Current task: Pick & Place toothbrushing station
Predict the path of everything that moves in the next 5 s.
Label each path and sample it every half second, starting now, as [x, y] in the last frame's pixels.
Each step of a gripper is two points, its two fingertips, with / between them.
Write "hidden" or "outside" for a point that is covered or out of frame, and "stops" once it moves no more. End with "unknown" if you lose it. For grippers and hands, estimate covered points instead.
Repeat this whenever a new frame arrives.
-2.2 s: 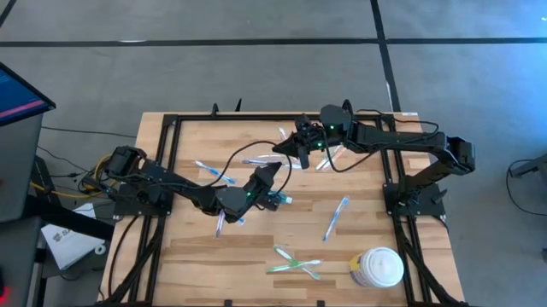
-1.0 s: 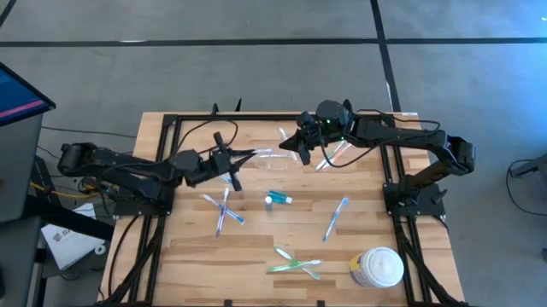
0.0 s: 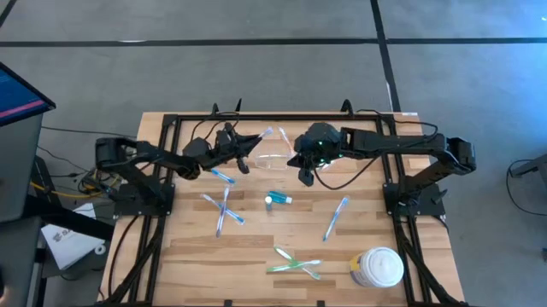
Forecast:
purple toothbrush: [258, 140] [263, 137] [266, 137] [270, 139] [273, 143] [273, 144] stops
robot's left gripper: [261, 137]/[261, 137] [266, 135]/[266, 135] [269, 134]/[269, 135] [272, 137]/[272, 137] [277, 141]/[277, 141] [276, 140]/[277, 142] [276, 141]/[277, 143] [276, 139]/[278, 144] [275, 137]/[277, 142] [264, 138]/[266, 143] [258, 160]/[258, 166]
robot's right gripper: [288, 164]/[288, 164] [287, 173]/[287, 173] [287, 178]/[287, 178] stops

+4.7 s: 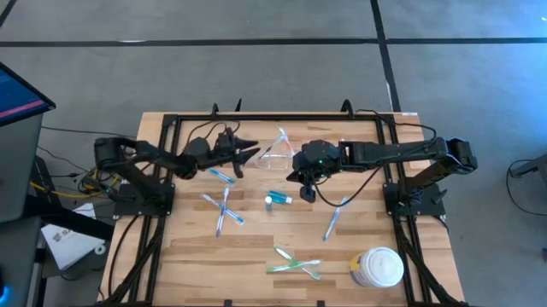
robot's left gripper: [259, 144]/[260, 149] [260, 172]/[260, 179] [260, 192]/[259, 199] [266, 196]/[266, 203] [267, 195]/[266, 202] [267, 192]/[267, 203] [271, 195]/[271, 205] [271, 195]/[271, 204] [271, 196]/[271, 203] [271, 198]/[271, 203] [272, 192]/[272, 197]

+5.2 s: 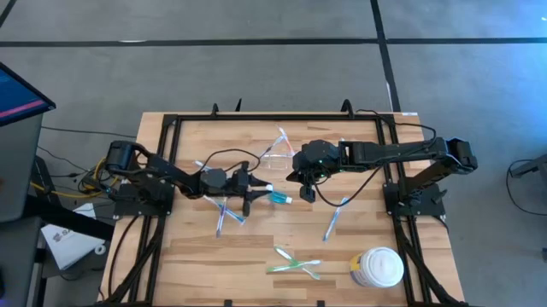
small blue bottle with white cap: [270, 193] [275, 180] [276, 164] [275, 156] [275, 153] [274, 151] [273, 149] [273, 149] [274, 151] [274, 154] [274, 157]
robot's left gripper: [271, 186]/[272, 190] [276, 172]/[277, 177] [276, 155]/[278, 160] [274, 147]/[276, 151] [276, 145]/[277, 149] [274, 143]/[276, 147] [273, 141]/[275, 145] [274, 143]/[276, 147] [274, 145]/[276, 149] [275, 149]/[277, 153] [274, 150]/[277, 155]

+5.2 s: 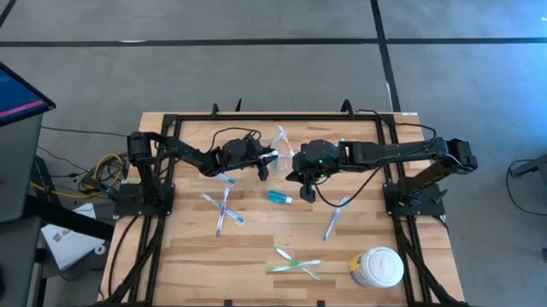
orange and white toothbrush: hidden hidden hidden hidden hidden hidden hidden hidden [344, 185] [355, 219] [355, 219]
robot's right gripper: [286, 179]/[286, 179] [287, 179]/[287, 179] [291, 177]/[291, 177] [307, 167]/[307, 167] [315, 161]/[315, 161] [319, 158]/[319, 158] [322, 162]/[324, 157] [320, 168]/[320, 160] [319, 164]/[319, 163] [318, 162]/[318, 162] [313, 148]/[313, 148]

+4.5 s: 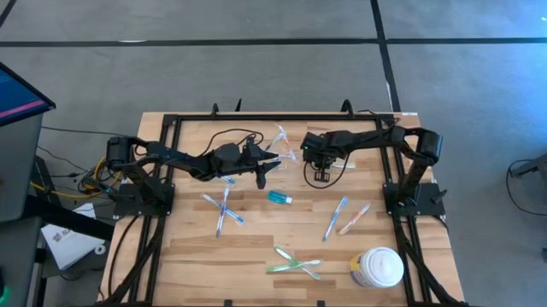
green and white toothbrush: [334, 165] [327, 154] [321, 151] [311, 153] [301, 158] [296, 167] [296, 173] [289, 182] [282, 186] [276, 187] [276, 187]
robot's left gripper: [279, 156]/[281, 162] [279, 156]/[281, 162] [279, 156]/[281, 162] [279, 156]/[281, 162] [280, 159]/[281, 165] [281, 164]/[282, 170] [279, 171]/[278, 175] [276, 172]/[275, 174] [274, 176]/[273, 176] stops
robot's right gripper: [318, 162]/[318, 162] [313, 148]/[313, 148] [311, 144]/[311, 144] [298, 146]/[298, 146] [290, 153]/[290, 153] [291, 170]/[291, 170] [287, 181]/[287, 181] [280, 193]/[280, 193] [268, 198]/[268, 198] stops

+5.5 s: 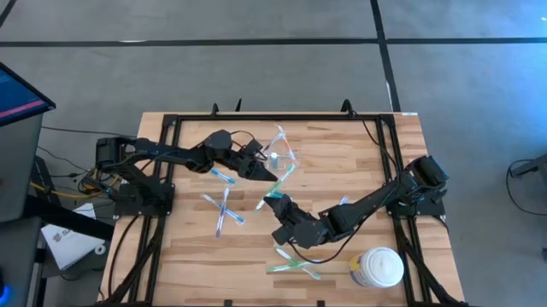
green and white toothbrush: [276, 187] [276, 186] [277, 186] [277, 186] [278, 183] [277, 180] [271, 172] [255, 159] [249, 151] [251, 145] [253, 142]
robot's left gripper: [278, 180]/[277, 180] [285, 185]/[284, 185] [286, 186]/[285, 186] [285, 185]/[285, 185] [285, 183]/[284, 183] [285, 178]/[285, 179] [279, 173]/[278, 173] [260, 156]/[260, 156] [254, 145]/[255, 146] [257, 141]/[257, 142] [258, 136]/[258, 137]
robot's right gripper: [265, 199]/[265, 199] [265, 198]/[265, 198] [265, 198]/[265, 198] [267, 199]/[266, 198] [272, 198]/[271, 196] [285, 194]/[285, 190] [294, 188]/[295, 183] [294, 179]/[295, 173] [298, 171]/[300, 166] stops

